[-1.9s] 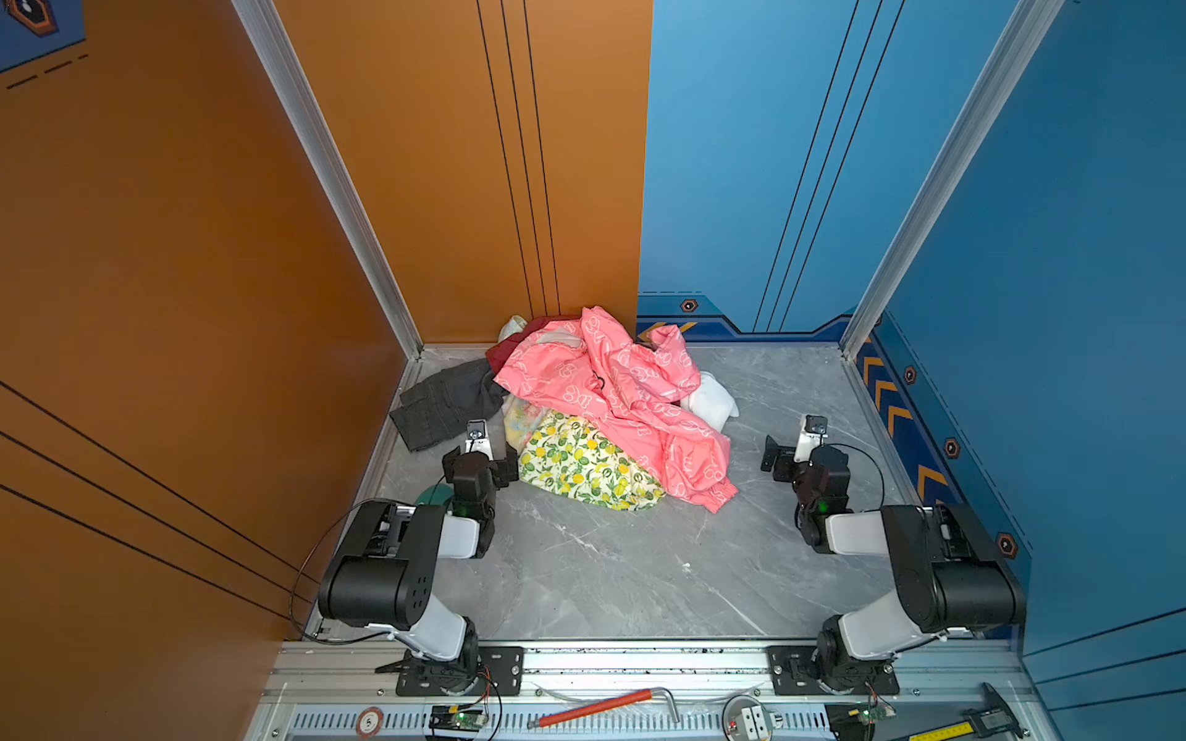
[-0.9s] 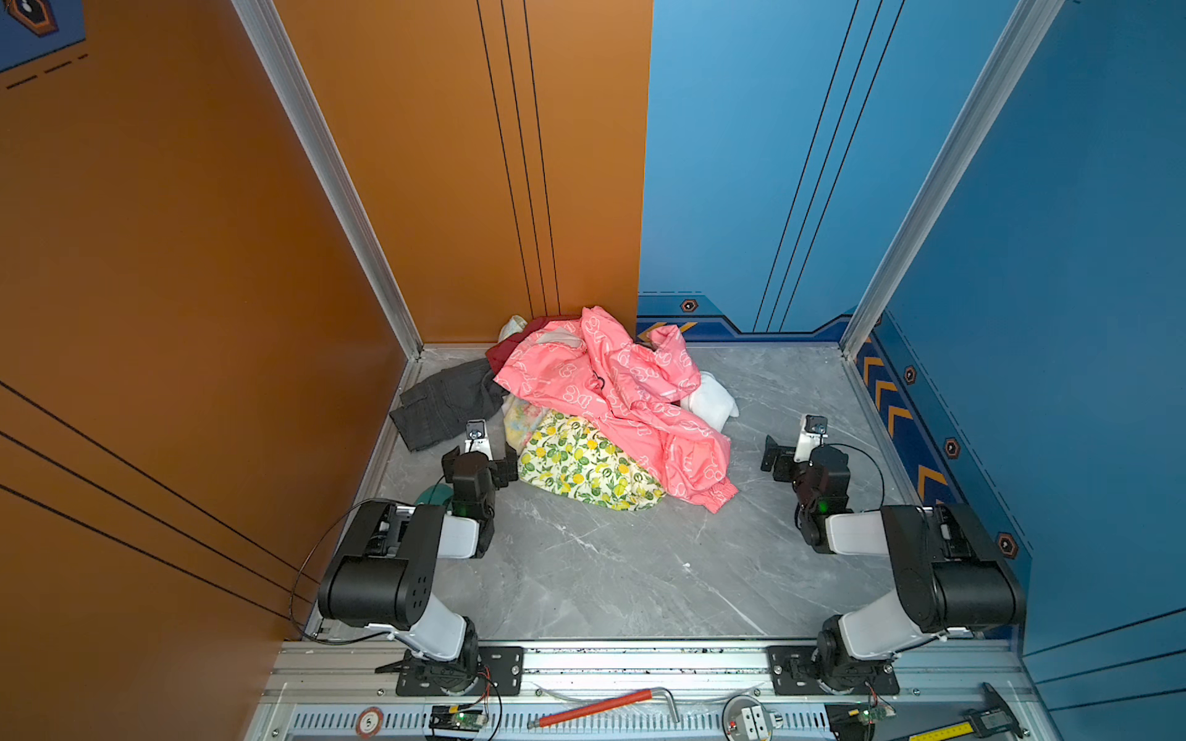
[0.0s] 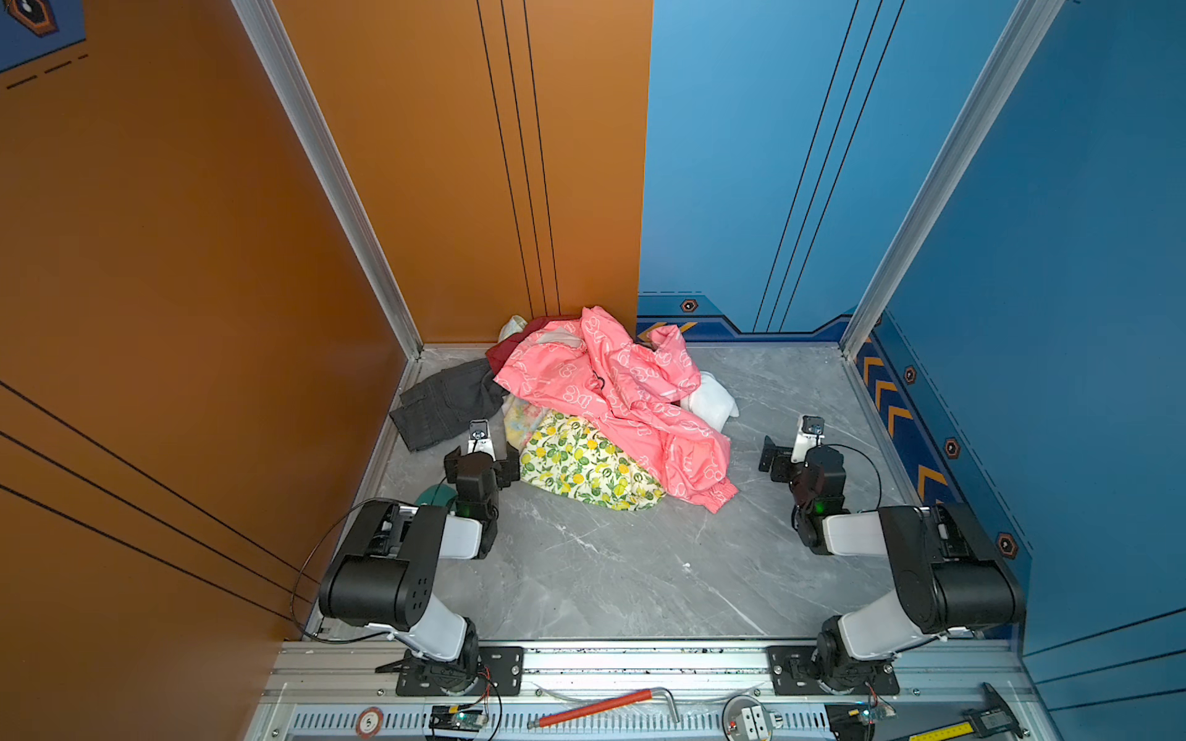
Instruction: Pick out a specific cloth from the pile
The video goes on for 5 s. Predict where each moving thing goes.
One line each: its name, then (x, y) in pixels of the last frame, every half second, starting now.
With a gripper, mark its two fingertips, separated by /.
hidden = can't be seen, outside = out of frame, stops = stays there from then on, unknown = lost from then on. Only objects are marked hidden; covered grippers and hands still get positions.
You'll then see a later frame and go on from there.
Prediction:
left gripper: (452, 448)/(512, 445) (452, 447)/(513, 443) (451, 443)/(512, 438) (441, 399)/(500, 392) (438, 367)/(474, 369) (448, 356)/(471, 352) (460, 346)/(476, 333) (472, 345)/(486, 328) (477, 345)/(490, 328) (483, 345)/(494, 329) (488, 345)/(500, 330)
right gripper: (765, 437)/(823, 441) (769, 434)/(826, 438) (767, 433)/(825, 437) (761, 433)/(818, 437) (723, 429)/(775, 431) (630, 465)/(667, 451) (584, 478)/(613, 458) (578, 476)/(608, 456) stops

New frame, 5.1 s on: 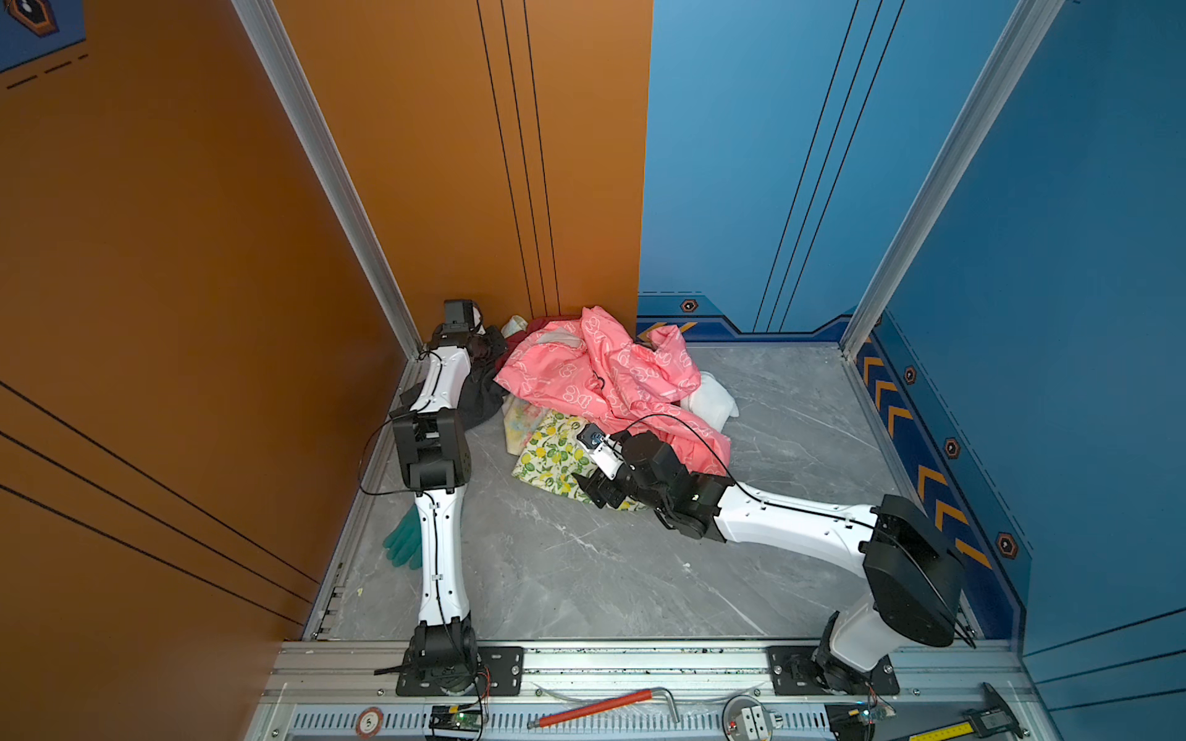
dark red cloth: (534, 346) (535, 343) (524, 318) (512, 296) (501, 282) (488, 278) (523, 270) (563, 293) (604, 276) (667, 272) (802, 330)
pink patterned cloth: (621, 396) (621, 396) (610, 382) (596, 378) (593, 385) (599, 401) (605, 408) stops
left gripper: (489, 345)/(500, 330) (503, 332)/(507, 322) (491, 290)/(490, 280) (470, 252)/(468, 242) (450, 228)/(448, 219) (429, 183)/(425, 172) (509, 154)/(504, 145) (593, 195)/(589, 185) (526, 237)/(524, 228) (591, 306)/(597, 285) (680, 398)/(695, 376)
right gripper: (574, 474)/(604, 454) (581, 471)/(612, 452) (594, 460)/(627, 443) (601, 447)/(634, 429) (587, 412)/(622, 398) (557, 350)/(591, 342) (531, 330)/(563, 318) (558, 300)/(580, 296) (632, 276)/(645, 267) (697, 241)/(706, 233) (819, 276)/(830, 269)

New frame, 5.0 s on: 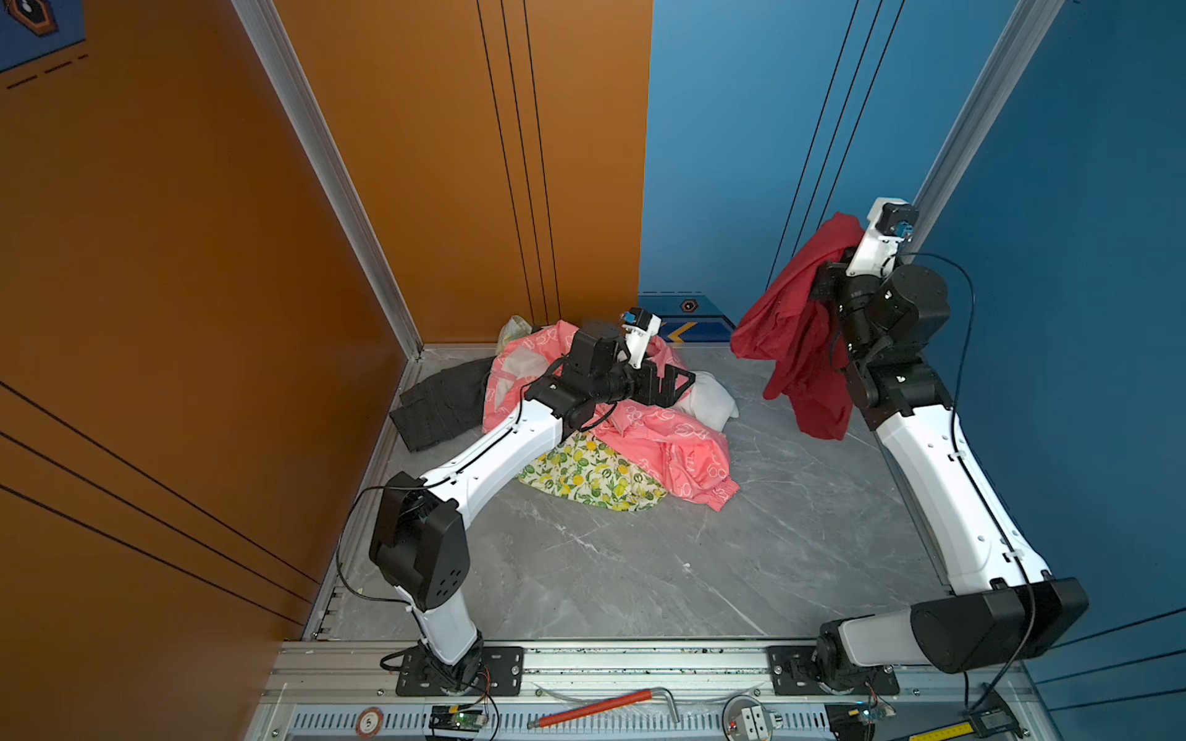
dark red cloth: (802, 330) (836, 378) (836, 367) (832, 420) (827, 447) (817, 456) (812, 456) (813, 454) (807, 458) (806, 458) (829, 462)
left gripper: (680, 398)/(695, 376) (682, 467)/(700, 446) (678, 471)/(697, 450) (673, 467)/(691, 446) (663, 458)/(680, 434) (656, 449)/(672, 424) (651, 445)/(667, 419) (648, 446)/(664, 419) (643, 452)/(656, 424) (629, 455)/(644, 423) (621, 446)/(634, 415)
right gripper: (819, 276)/(830, 269) (847, 317)/(858, 309) (858, 317)/(869, 309) (843, 382)/(854, 376) (830, 416)/(840, 415) (809, 433)/(818, 433) (796, 435)/(809, 435) (796, 421)/(813, 427) (751, 441)/(771, 446) (736, 448)/(757, 455) (782, 430)/(802, 439)

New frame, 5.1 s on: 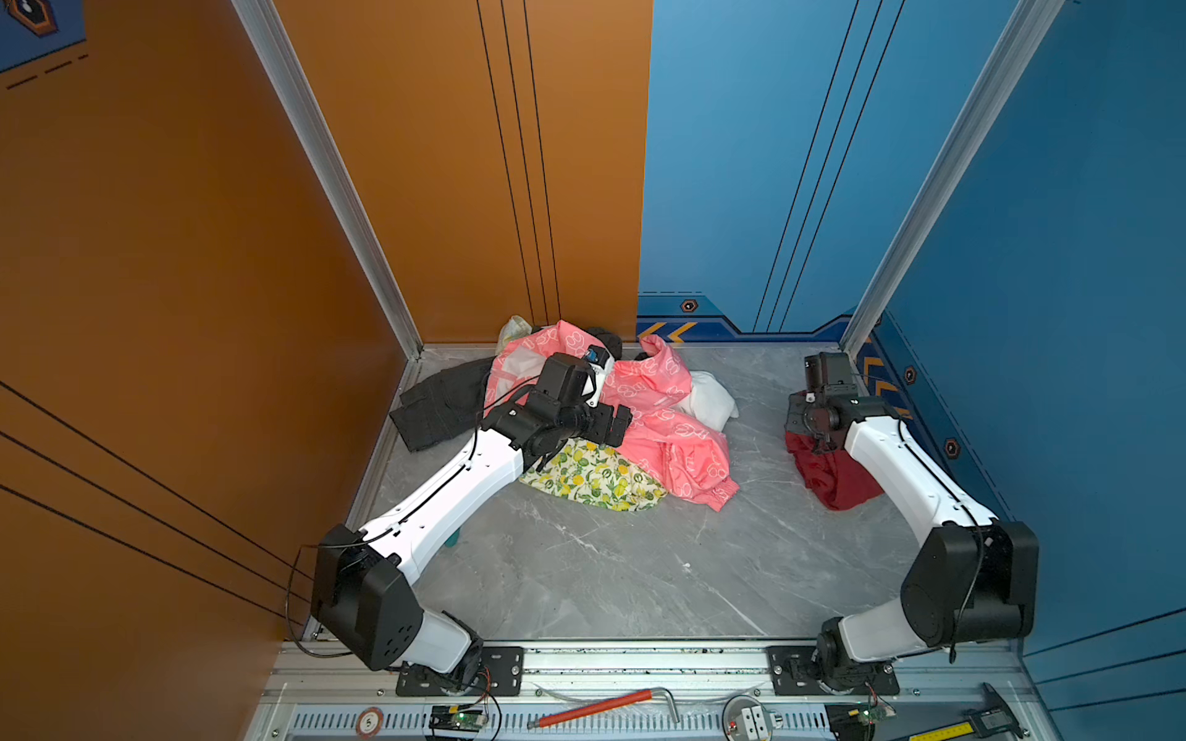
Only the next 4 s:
dark red cloth: (834, 463) (834, 458) (834, 439) (817, 409) stops
left gripper: (619, 445)/(632, 413) (621, 445)/(634, 415) (602, 430)/(612, 398) (595, 425)/(603, 393) (581, 422)/(587, 389) (528, 440)/(527, 405) (505, 458)/(500, 429) (465, 460)/(511, 451) (451, 451)/(512, 447)
right gripper: (791, 426)/(812, 435) (817, 458)/(836, 469) (819, 437)/(836, 448) (807, 408)/(824, 419) (810, 385)/(828, 398) (805, 397)/(842, 402) (789, 436)/(836, 445) (766, 449)/(821, 455) (770, 438)/(826, 442)

